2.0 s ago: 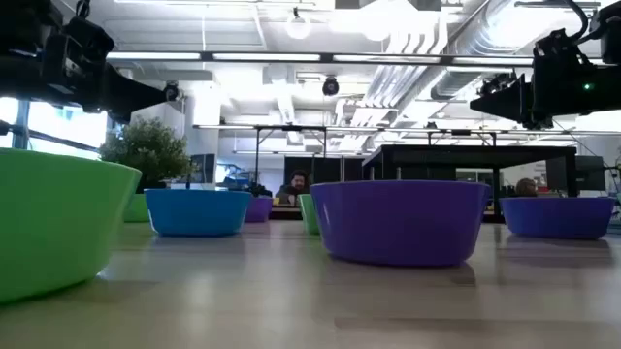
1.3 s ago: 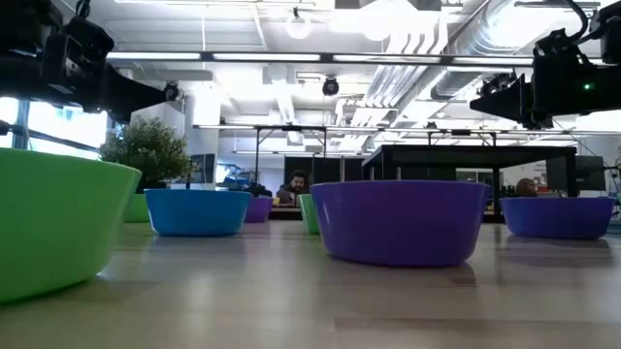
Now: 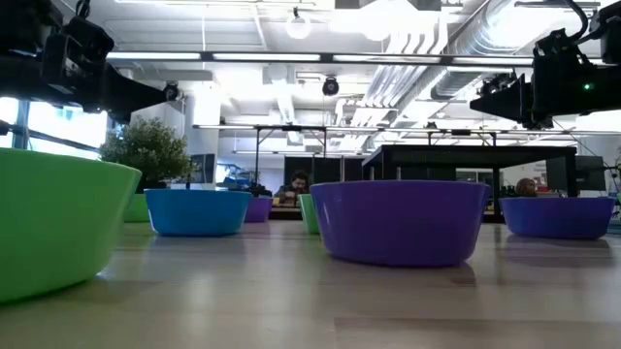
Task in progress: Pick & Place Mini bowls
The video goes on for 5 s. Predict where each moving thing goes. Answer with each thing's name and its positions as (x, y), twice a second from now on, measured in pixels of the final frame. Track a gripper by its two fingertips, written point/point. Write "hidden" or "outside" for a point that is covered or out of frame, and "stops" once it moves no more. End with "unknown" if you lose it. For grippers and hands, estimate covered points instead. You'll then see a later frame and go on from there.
green mini bowl: (345, 214) (345, 214) (345, 214) (345, 214) (345, 214) (345, 214) (345, 214) (345, 214) (343, 214) (344, 178) (347, 118)
robot's right gripper: (471, 106)/(471, 106) (471, 106)/(471, 106) (471, 106)/(471, 106) (475, 65)/(475, 65) (459, 69)/(459, 69) (431, 99)/(431, 101) (394, 132)/(391, 134) (368, 181)/(360, 177) (362, 211)/(354, 205) (336, 194)/(336, 194) (309, 93)/(309, 94)

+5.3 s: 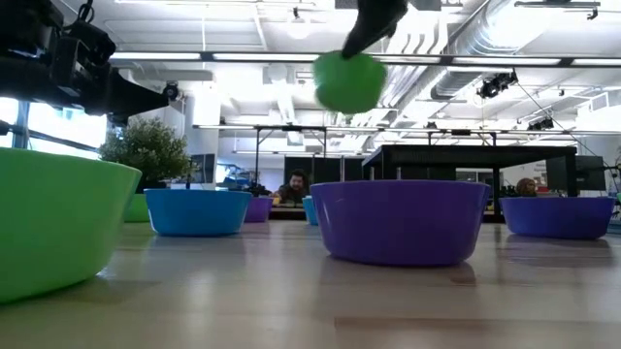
green mini bowl: (349, 82) (399, 102) (449, 121) (479, 136) (480, 142) stops
robot's right gripper: (348, 57)/(348, 57) (433, 97)/(433, 96) (459, 128)/(459, 127) (461, 132)/(462, 132) (459, 136)/(463, 135) (408, 99)/(409, 100) (386, 84)/(386, 84) (389, 47)/(389, 48) (380, 33)/(380, 34) (372, 27)/(372, 28) (355, 44)/(355, 45)

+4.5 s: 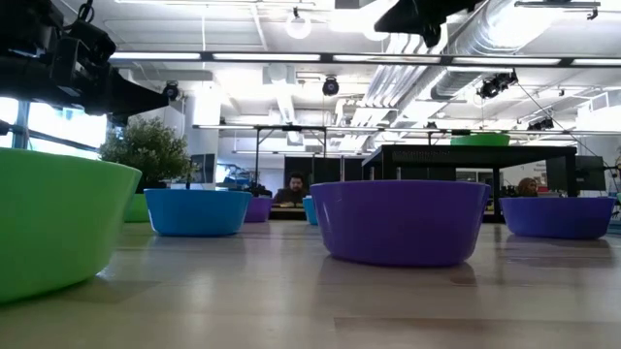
blue mini bowl: (198, 212) (198, 212) (198, 212) (198, 212) (198, 212) (204, 208) (255, 196) (303, 204) (313, 214) stops
robot's left gripper: (168, 100)/(168, 100) (165, 90)/(165, 90) (171, 100)/(171, 100) (195, 133)/(193, 131) (206, 183)/(204, 180) (207, 209)/(207, 209) (265, 189)/(265, 189) (302, 209)/(303, 209) (304, 186)/(305, 184) (269, 146)/(269, 146) (229, 148)/(228, 147)
robot's right gripper: (372, 27)/(372, 28) (355, 44)/(355, 45) (338, 42)/(338, 43) (331, 17)/(331, 18) (333, 16)/(333, 18) (337, 28)/(337, 29) (367, 29)/(367, 29) (379, 46)/(378, 46) (380, 81)/(379, 83) (355, 97)/(359, 104) (315, 145)/(319, 149)

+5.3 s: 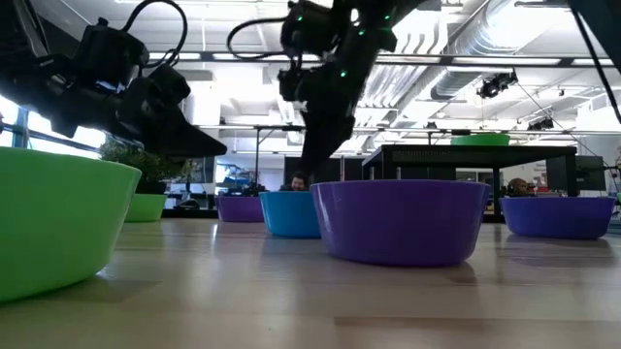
blue mini bowl: (312, 214) (312, 214) (312, 215) (312, 215) (312, 215) (312, 215) (312, 215) (311, 215) (314, 153) (361, 104) (386, 121)
robot's right gripper: (302, 173)/(307, 175) (304, 204)/(307, 206) (310, 198)/(310, 198) (344, 98)/(344, 98) (371, 92)/(371, 92) (316, 137)/(319, 142) (301, 191)/(305, 196) (303, 215)/(304, 215) (316, 162)/(316, 162) (365, 105)/(365, 105) (409, 134)/(409, 134)

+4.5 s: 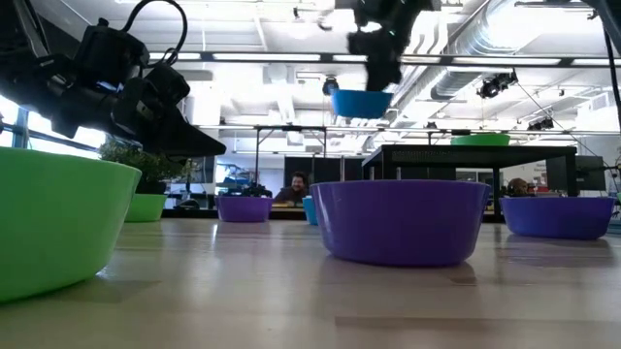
blue mini bowl: (361, 104) (386, 121) (411, 139) (407, 140) stops
robot's right gripper: (365, 105)/(365, 105) (409, 134)/(409, 134) (414, 139)/(414, 139) (412, 139)/(412, 139) (408, 141)/(409, 141) (410, 142)/(410, 142) (415, 148)/(417, 148) (417, 130)/(419, 130) (369, 79)/(369, 79) (331, 44)/(331, 44) (353, 62)/(353, 62)

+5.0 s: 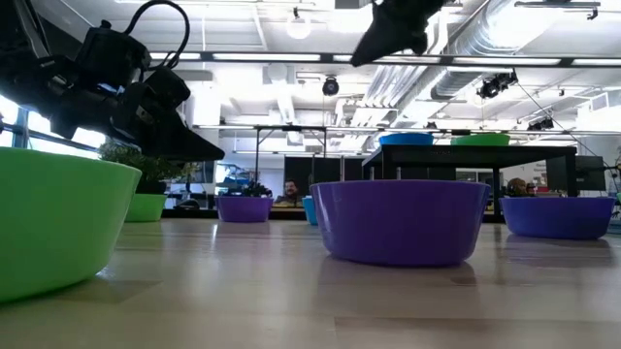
purple mini bowl: (400, 222) (400, 222) (400, 222) (402, 217) (441, 131) (464, 98) (465, 126) (463, 132) stops
robot's right gripper: (353, 62)/(353, 62) (409, 53)/(405, 62) (481, 146)/(447, 150) (468, 228)/(455, 225) (441, 87)/(441, 87) (468, 89)/(468, 89) (463, 122)/(463, 122) (460, 127)/(460, 127) (457, 114)/(457, 115) (394, 81)/(394, 82) (393, 66)/(393, 67)

